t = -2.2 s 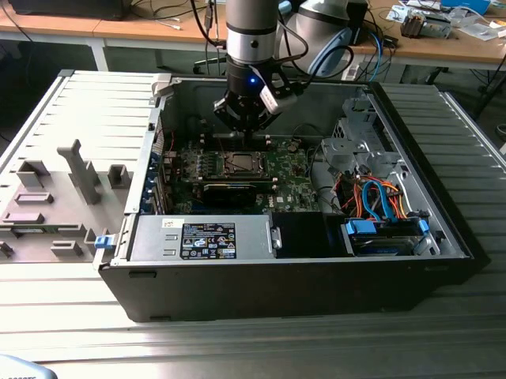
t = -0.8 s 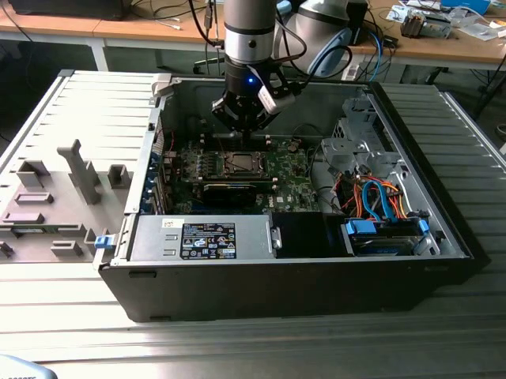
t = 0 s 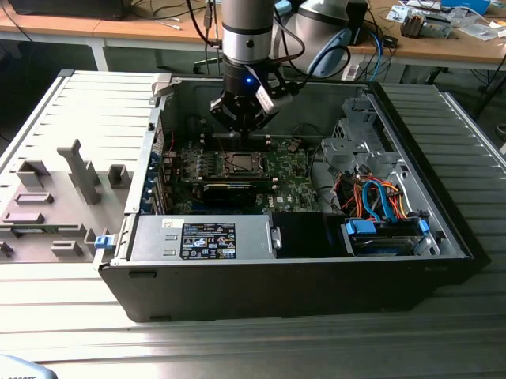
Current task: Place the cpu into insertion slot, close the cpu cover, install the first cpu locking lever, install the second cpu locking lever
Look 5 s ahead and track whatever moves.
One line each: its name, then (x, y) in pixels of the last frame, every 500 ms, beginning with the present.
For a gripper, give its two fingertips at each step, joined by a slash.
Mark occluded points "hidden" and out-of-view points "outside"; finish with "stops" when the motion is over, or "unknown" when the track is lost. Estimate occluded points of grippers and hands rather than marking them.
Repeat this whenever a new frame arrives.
gripper: (245, 147)/(244, 147) (243, 147)/(243, 147) (240, 147)/(240, 147) (240, 147)/(239, 147) (239, 147)/(239, 147) (238, 147)/(238, 147) (237, 147)/(237, 147) (235, 147)/(234, 147) (232, 147)/(232, 147) stops

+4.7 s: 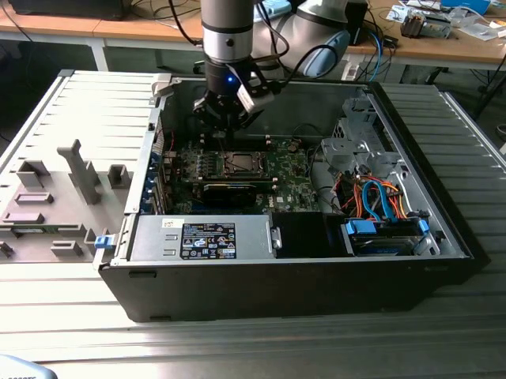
gripper: (230, 147)/(230, 147) (229, 147)/(229, 147) (227, 147)/(227, 147) (226, 147)/(226, 147) (225, 147)/(225, 147) (223, 147)/(223, 147) (221, 147)/(221, 147) (218, 148)/(217, 148) (214, 146)/(213, 146) (210, 141)/(209, 141) (208, 137)/(208, 137)

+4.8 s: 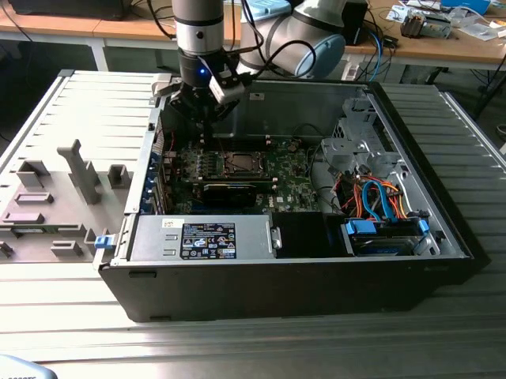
metal cpu locking lever: (221, 144) (221, 144) (221, 144) (222, 143) (223, 143) (223, 142) (228, 142) (238, 143) stops
gripper: (208, 138)/(208, 138) (210, 136)/(209, 136) (213, 136)/(213, 136) (215, 136)/(214, 136) (216, 136)/(216, 136) (218, 136)/(218, 136) (222, 137)/(222, 137) stops

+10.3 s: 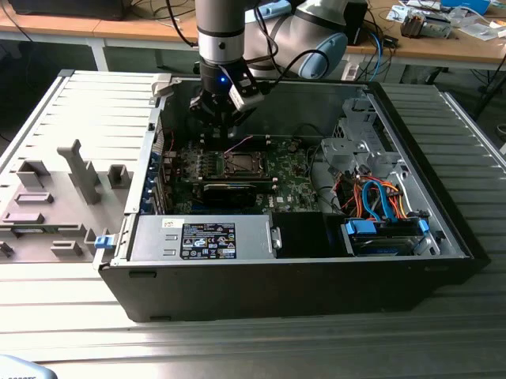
gripper: (225, 143)/(224, 143) (225, 144)/(225, 144) (226, 145)/(226, 145) (227, 146)/(227, 146) (229, 147)/(228, 147) (230, 148)/(229, 148) (230, 149)/(230, 149) (230, 148)/(230, 148) (232, 148)/(232, 148) (236, 149)/(235, 149) (239, 150)/(239, 150)

